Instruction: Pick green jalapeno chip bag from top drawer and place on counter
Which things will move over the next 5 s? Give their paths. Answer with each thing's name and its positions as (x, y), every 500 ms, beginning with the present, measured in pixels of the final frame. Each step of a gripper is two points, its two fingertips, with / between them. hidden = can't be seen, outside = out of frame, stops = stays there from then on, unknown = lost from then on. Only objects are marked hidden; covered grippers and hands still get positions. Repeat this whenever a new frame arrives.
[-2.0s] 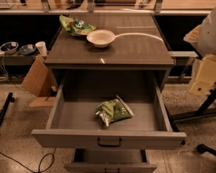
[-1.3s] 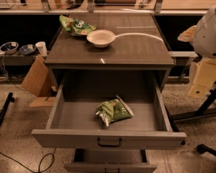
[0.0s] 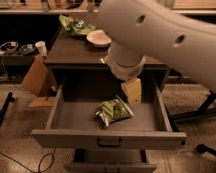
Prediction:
robot gripper: (103, 60)/(135, 106) (96, 70)/(128, 107) (95, 80)/(127, 107) (93, 88)/(129, 107) (92, 95)/(130, 111) (91, 101)/(128, 118) (90, 102)/(125, 123) (86, 99)/(119, 122) (83, 97)/(114, 121) (87, 98)/(115, 120) (91, 100)/(115, 119)

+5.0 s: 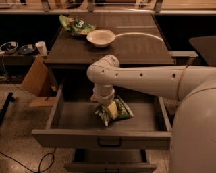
green jalapeno chip bag: (114, 110) (116, 109) (119, 107) (128, 101) (137, 92) (134, 76) (124, 55) (111, 39) (104, 34) (110, 36) (117, 40)
robot gripper: (91, 100)/(115, 119) (99, 101)/(114, 113) (109, 100)/(116, 108) (120, 96)/(125, 104) (130, 89)/(134, 98) (127, 71)/(131, 78) (116, 51)/(119, 57) (102, 35)/(104, 41) (96, 29)/(97, 35) (101, 32)/(103, 37) (107, 34)/(109, 40)

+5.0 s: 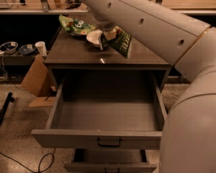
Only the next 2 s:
green jalapeno chip bag: (117, 40) (123, 40) (128, 40) (131, 40) (134, 40)
robot gripper: (107, 34)/(109, 40) (114, 34)/(116, 39) (119, 33)/(121, 39) (122, 33)/(124, 39) (126, 33)/(127, 39)

